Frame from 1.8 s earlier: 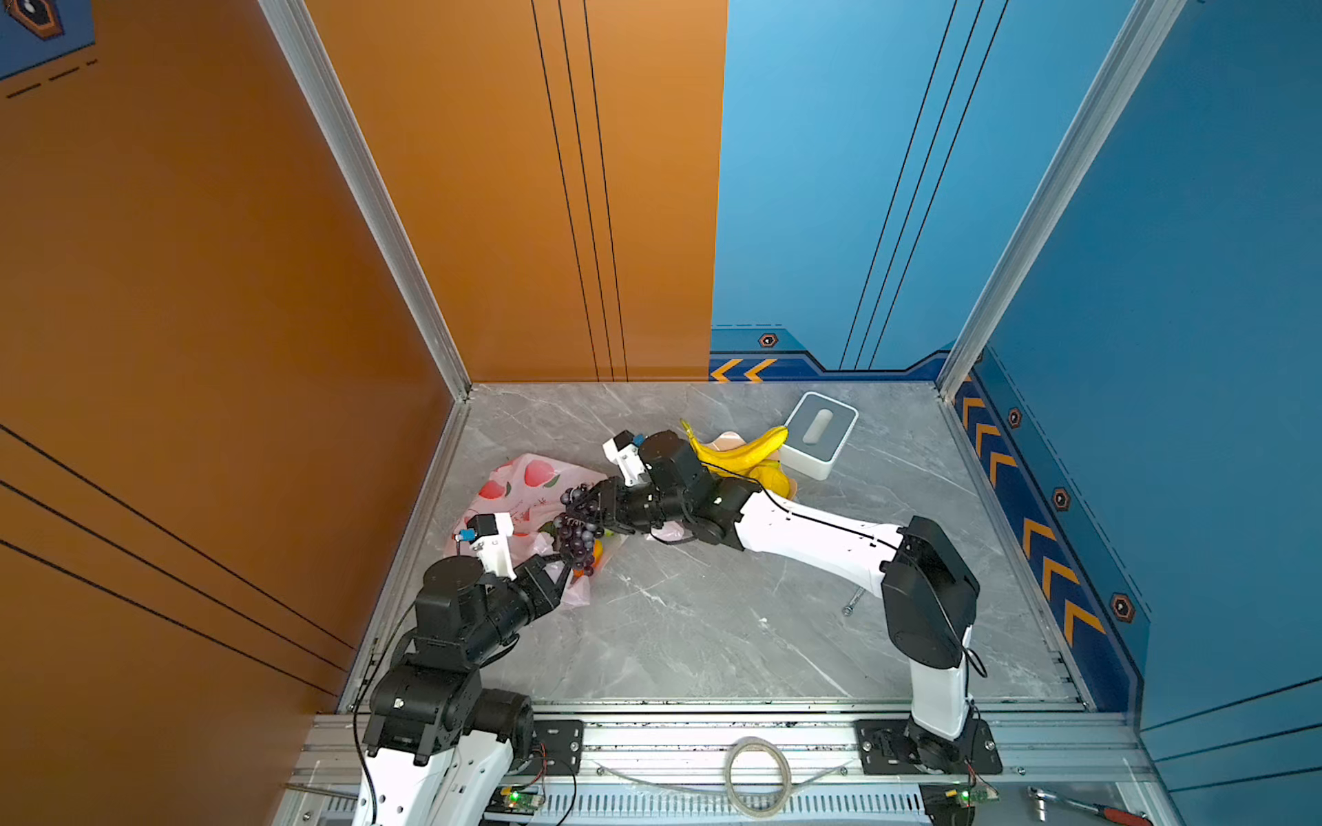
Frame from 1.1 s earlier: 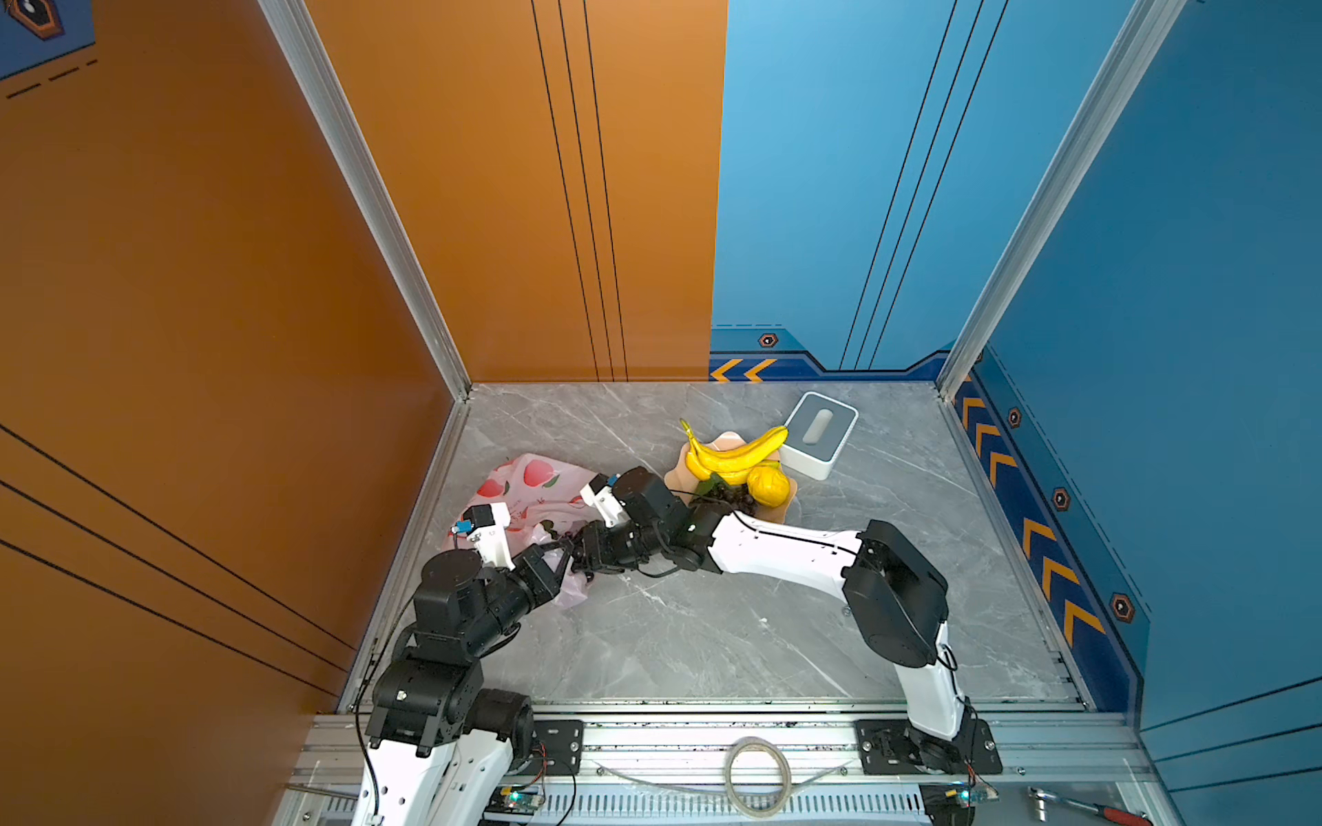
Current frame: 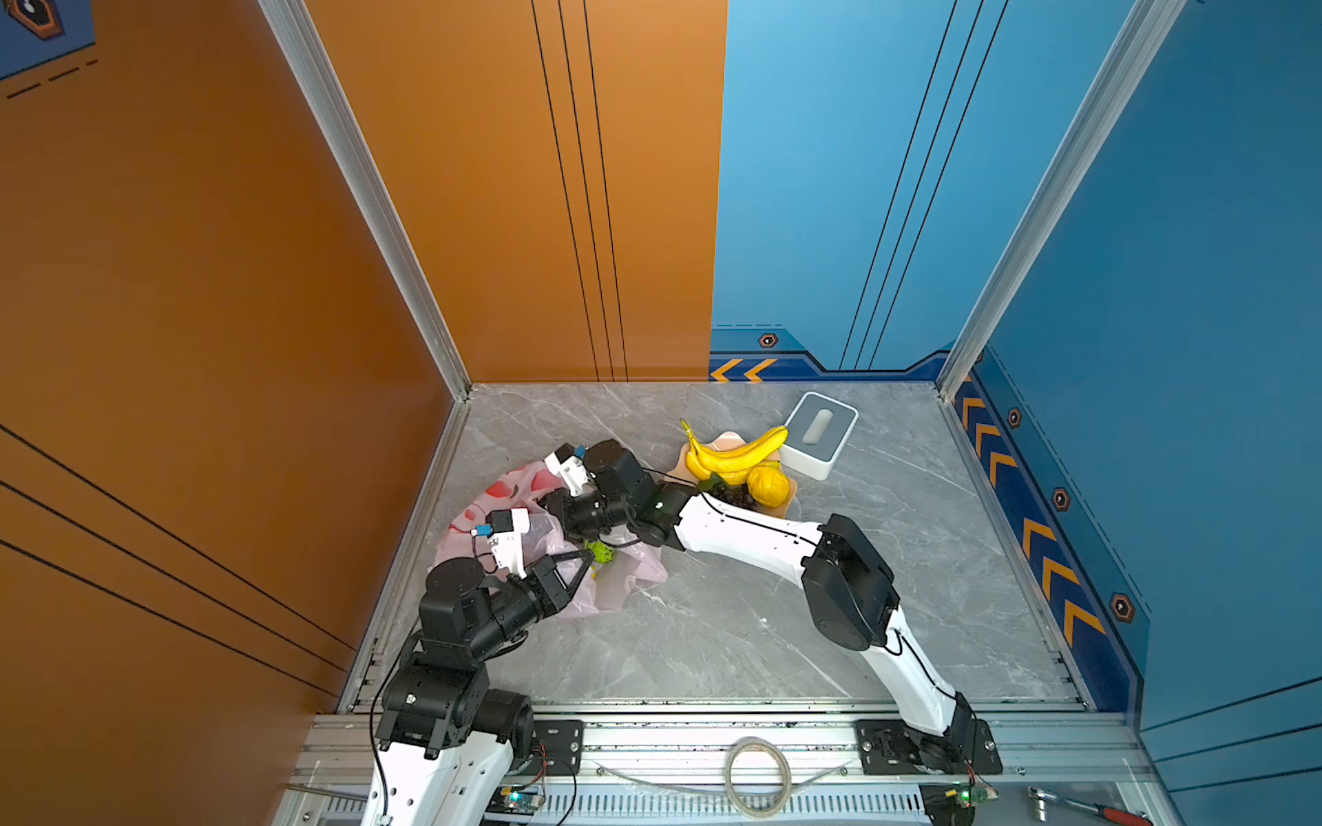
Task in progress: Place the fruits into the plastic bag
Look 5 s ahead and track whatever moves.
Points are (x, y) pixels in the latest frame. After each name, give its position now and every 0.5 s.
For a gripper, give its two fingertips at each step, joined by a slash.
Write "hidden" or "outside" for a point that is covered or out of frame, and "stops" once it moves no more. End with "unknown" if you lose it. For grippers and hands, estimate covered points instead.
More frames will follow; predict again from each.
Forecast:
pink plastic bag: (545, 537) (541, 539) (539, 538) (538, 537) (552, 531) (556, 530) (561, 527) (568, 525) (580, 523) stops
bumpy green fruit: (599, 549) (597, 545) hidden hidden (601, 535) (597, 521) stops
robot's right gripper: (516, 528)/(529, 532) (491, 545)/(503, 549) (489, 564)/(510, 569) (496, 573)/(527, 575) (552, 501)/(595, 502) (587, 454)/(628, 459) (586, 462)/(625, 472) (586, 482)/(614, 505) (579, 401)/(570, 444) (642, 335)/(623, 376) (719, 359)/(745, 374)

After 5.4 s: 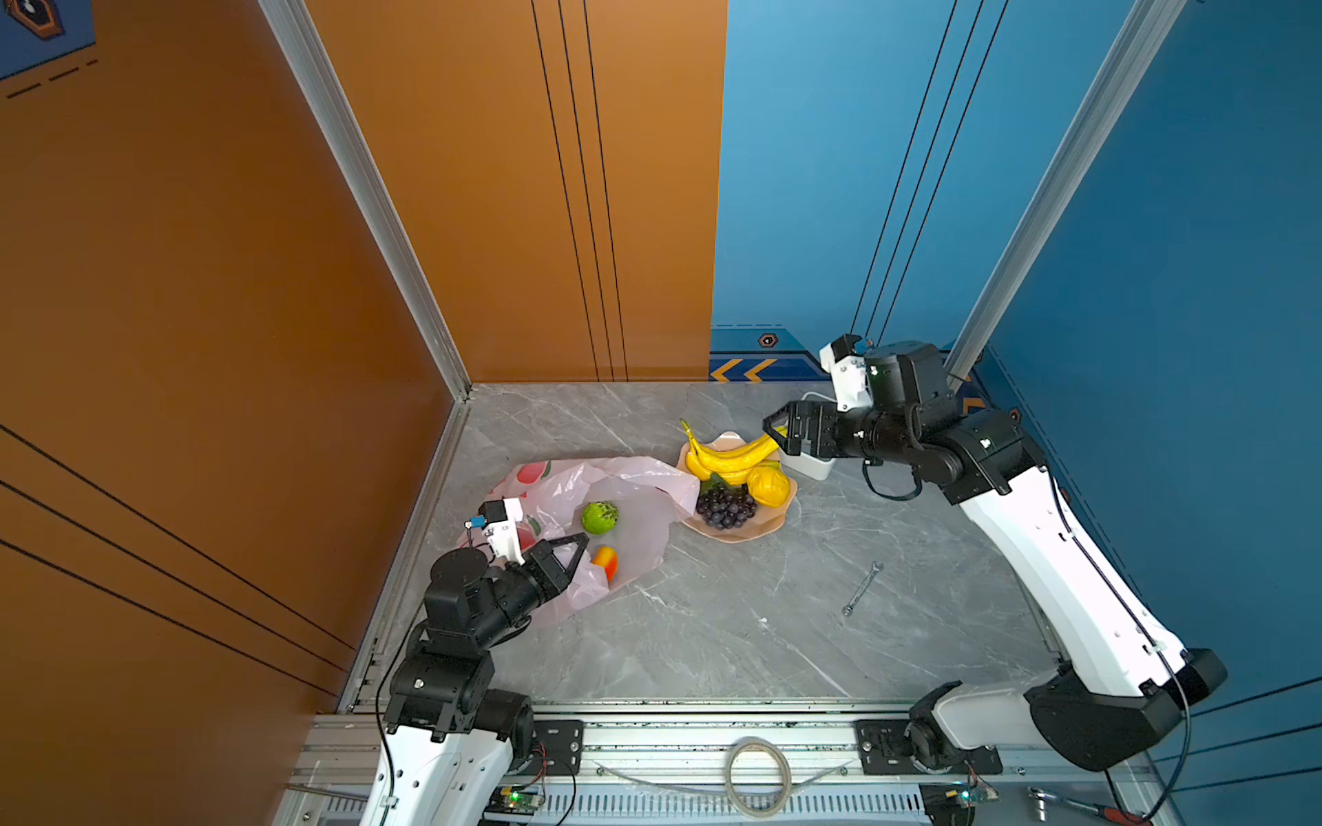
robot's right gripper: (767, 424)/(819, 426) (786, 484)/(844, 477) (770, 498)/(824, 488) (753, 494)/(804, 484) (742, 489)/(790, 480) (746, 491)/(793, 481) (752, 489)/(795, 478) (754, 488)/(788, 479) (754, 479)/(786, 470) (748, 458)/(783, 453) (743, 441)/(776, 445)

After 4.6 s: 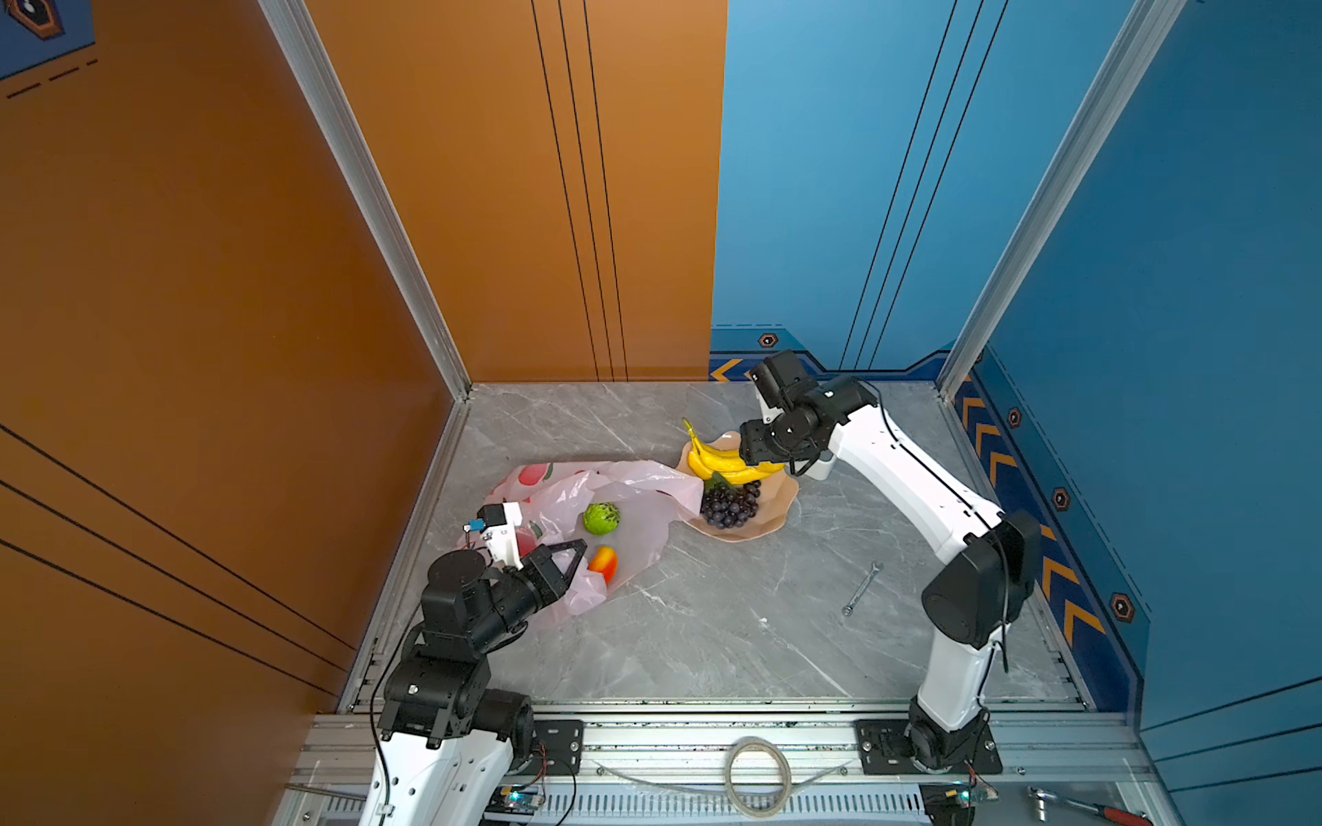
pink plastic bag: (587, 522) (587, 522) (587, 522) (584, 525) (579, 528) (571, 532) stops
yellow lemon: hidden hidden (763, 435) (707, 462) (643, 512) (614, 529) (601, 531) hidden (558, 596) stops
robot's right gripper: (745, 453)/(781, 450) (743, 440)/(775, 446) (748, 429)/(768, 443) (691, 443)/(702, 458) (620, 514)/(641, 522) (598, 525)/(623, 530) (567, 540)/(593, 543) (546, 565)/(574, 566) (535, 573)/(575, 574) (538, 575)/(579, 575) (584, 523)/(628, 519)

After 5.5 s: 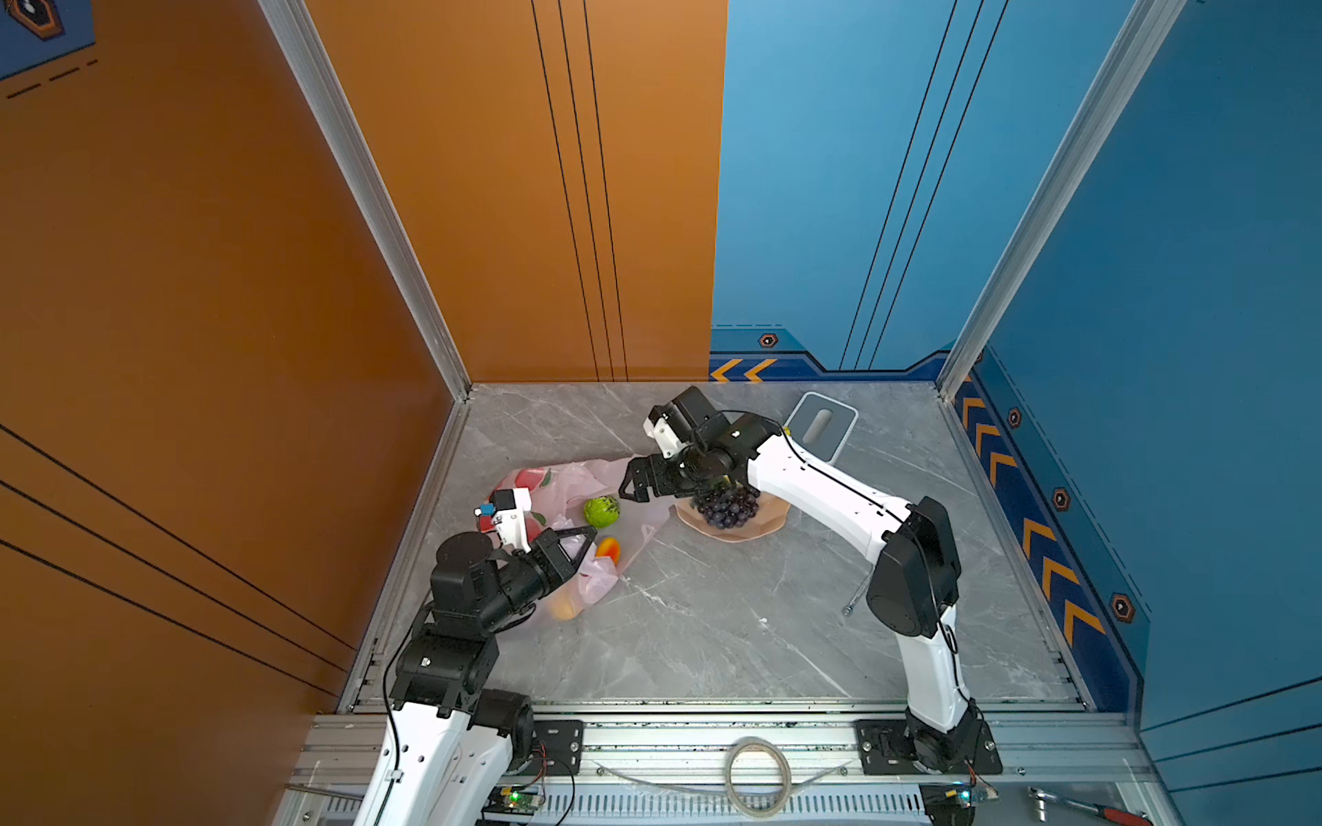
robot's right gripper: (624, 493)/(667, 489) (637, 468)/(681, 464) (662, 453)/(707, 449) (719, 444)/(766, 445) (737, 457)/(785, 455) (712, 464)/(756, 442) (685, 458)/(723, 439) (686, 448)/(715, 438) (688, 446)/(703, 442) (693, 441)/(697, 440) (695, 421)/(698, 420)

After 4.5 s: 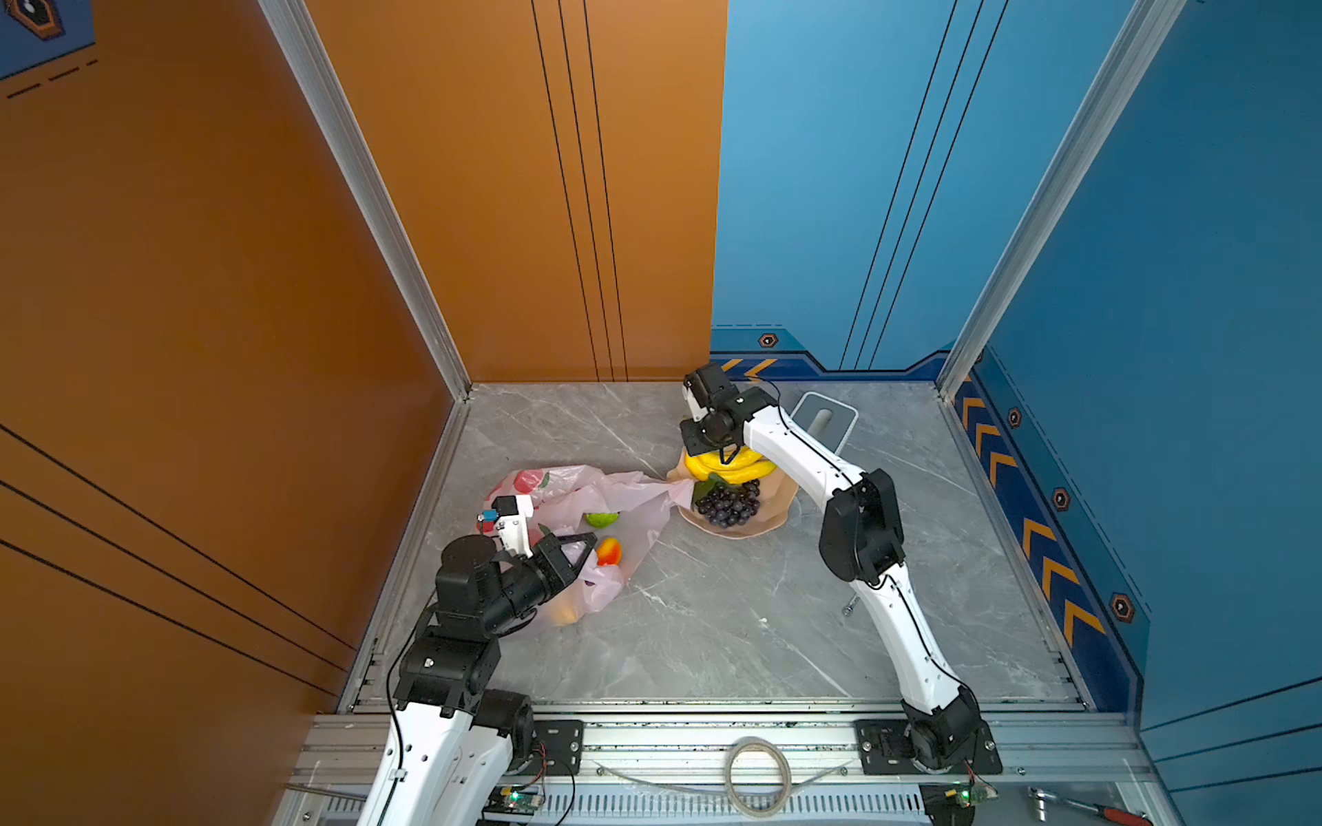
yellow banana bunch: (731, 454) (729, 440) (737, 420) (742, 414) (721, 419) (663, 427) (609, 469) (611, 501) (612, 534) (614, 558) (618, 547)
robot's left gripper: (594, 538)/(594, 537) (594, 538)/(595, 537) (594, 538)/(595, 538) (594, 537)/(595, 537) (594, 537)/(595, 537) (594, 538)/(595, 537) (596, 534)/(596, 533) (595, 529)/(595, 528) (595, 523)/(596, 523) (594, 519)/(594, 518) (598, 512)/(599, 511)
robot's right gripper: (693, 441)/(697, 440) (695, 418)/(698, 418) (705, 395)/(708, 395) (728, 376)/(733, 375) (723, 386)/(726, 387) (674, 390)/(675, 393) (622, 431)/(621, 434) (615, 462)/(615, 465) (601, 508)/(603, 510) (583, 547)/(586, 546) (580, 531)/(584, 530)

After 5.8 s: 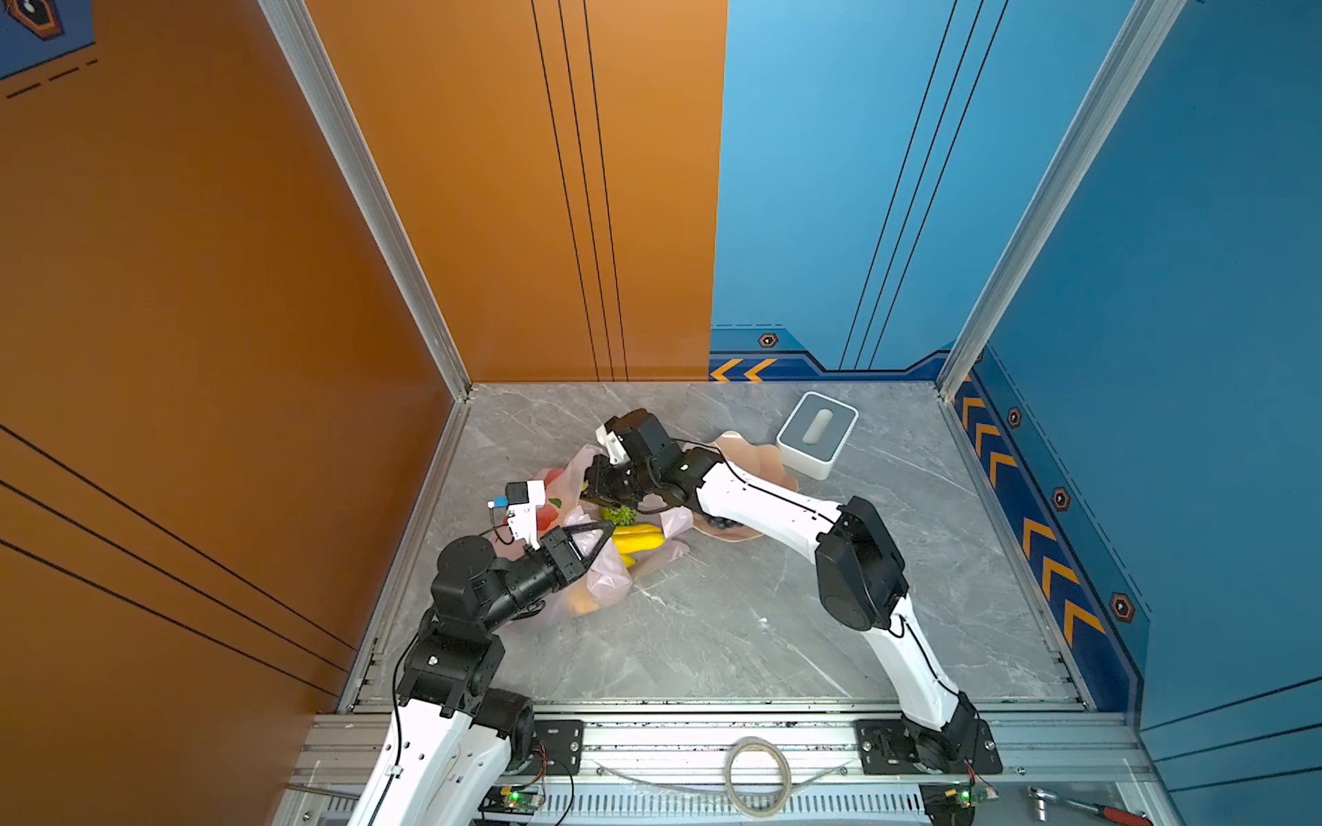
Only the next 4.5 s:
robot's right gripper: (569, 491)/(576, 494) (543, 523)/(565, 531) (547, 516)/(578, 527) (563, 495)/(596, 507) (586, 472)/(621, 480) (640, 461)/(683, 466) (732, 458)/(784, 458) (722, 502)/(770, 489) (699, 507)/(743, 486) (701, 506)/(743, 483)

